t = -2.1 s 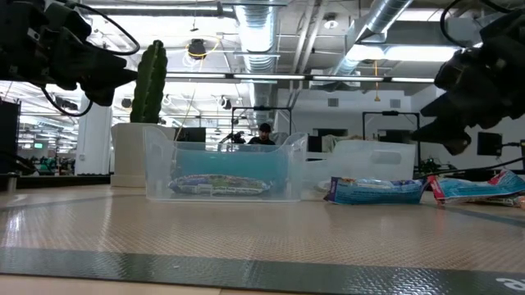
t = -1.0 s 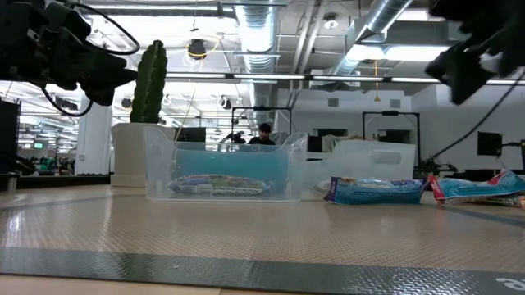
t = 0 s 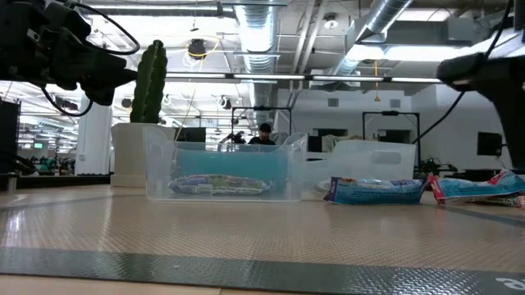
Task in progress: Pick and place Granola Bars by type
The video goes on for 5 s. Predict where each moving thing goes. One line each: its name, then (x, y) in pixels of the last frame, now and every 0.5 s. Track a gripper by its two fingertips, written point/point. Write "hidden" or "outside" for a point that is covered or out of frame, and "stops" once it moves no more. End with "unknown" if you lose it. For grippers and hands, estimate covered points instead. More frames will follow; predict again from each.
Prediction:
green and orange granola bar: (522, 202) (522, 202) (523, 210) (466, 112) (399, 66) (333, 93) (335, 116) (345, 170) (351, 172) stops
robot's right gripper: outside outside/(516, 219) outside outside (385, 74)/(379, 76) (338, 106)/(338, 106) (343, 126)/(343, 126) (350, 131)/(351, 129) (355, 123)/(351, 121) (403, 102)/(380, 101) (410, 128)/(387, 123)

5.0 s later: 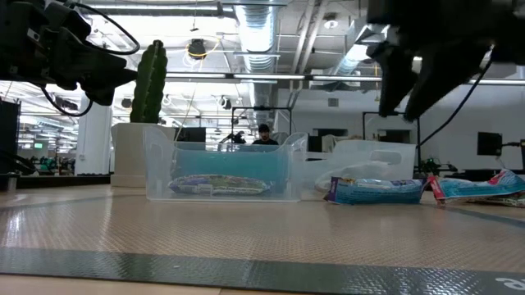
blue granola bar: (375, 191) (375, 191) (375, 191) (361, 165) (333, 82) (299, 37) (263, 52) (231, 70) (234, 87) (223, 133) (217, 157)
robot's right gripper: (410, 128)/(387, 123) (406, 191)/(383, 178) (396, 215)/(378, 201) (386, 207)/(383, 205) (334, 99)/(332, 99) (308, 37)/(308, 38) (258, 64)/(258, 64) (234, 87)/(234, 87) (244, 105)/(244, 104) (236, 149)/(236, 147) (235, 149)/(235, 143)

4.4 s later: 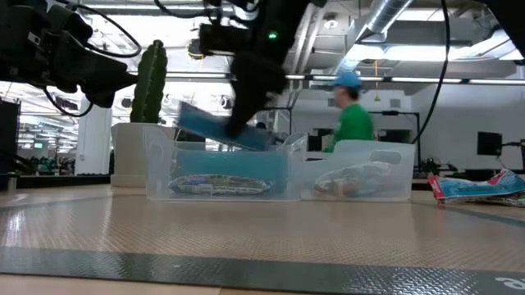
blue granola bar: (224, 129) (218, 153) (213, 176) (211, 186) stops
blue granola bar with red ends: (478, 188) (478, 188) (478, 188) (478, 188) (478, 188) (478, 188) (478, 188) (478, 188) (467, 183) (419, 140) (349, 82)
robot's right gripper: (237, 144)/(237, 142) (234, 151)/(234, 145) (282, 96)/(280, 97) (364, 39)/(356, 47) (429, 101)/(420, 103) (473, 168)/(457, 162) (496, 187)/(472, 179) (493, 217)/(470, 204) (477, 212)/(471, 208) (432, 175)/(431, 175) (315, 48)/(314, 53)

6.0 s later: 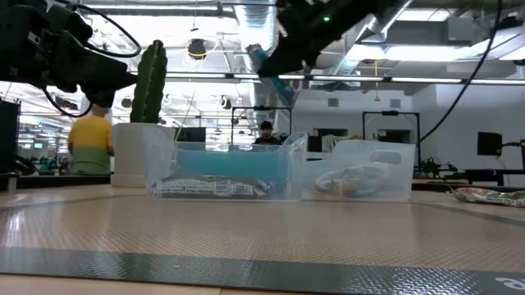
blue granola bar with red ends: (272, 75) (249, 107) (236, 135) hidden hidden hidden hidden hidden hidden hidden hidden
green and orange granola bar: (495, 197) (495, 197) (495, 197) (495, 197) (495, 197) (495, 197) (495, 197) (495, 197) (495, 197) (492, 196) (452, 165)
robot's right gripper: (263, 79)/(264, 80) (238, 114)/(239, 113) (235, 134)/(236, 131) (238, 139)/(241, 132) (310, 117)/(310, 115) (389, 98)/(395, 98) (445, 144)/(455, 132) (496, 195)/(515, 186) (516, 221)/outside (513, 221)/outside (446, 198)/(448, 199)

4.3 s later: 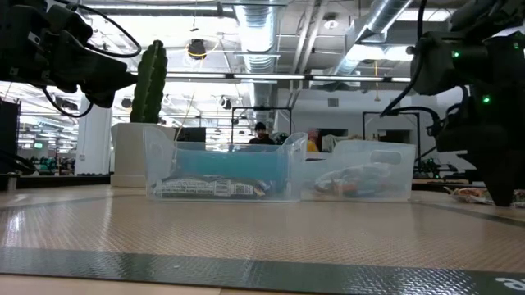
green and orange granola bar: (495, 197) (489, 195) (395, 120) (372, 118) (348, 117) (352, 143) (347, 169) (343, 175) stops
robot's right gripper: (514, 223)/outside (504, 219)/(507, 219) (383, 127)/(384, 133) (326, 70)/(326, 75) (328, 114)/(330, 116) (355, 132)/(358, 133) (346, 135)/(354, 138) (356, 86)/(356, 93) (401, 69)/(386, 78) (427, 64)/(405, 73) (434, 85)/(413, 92)

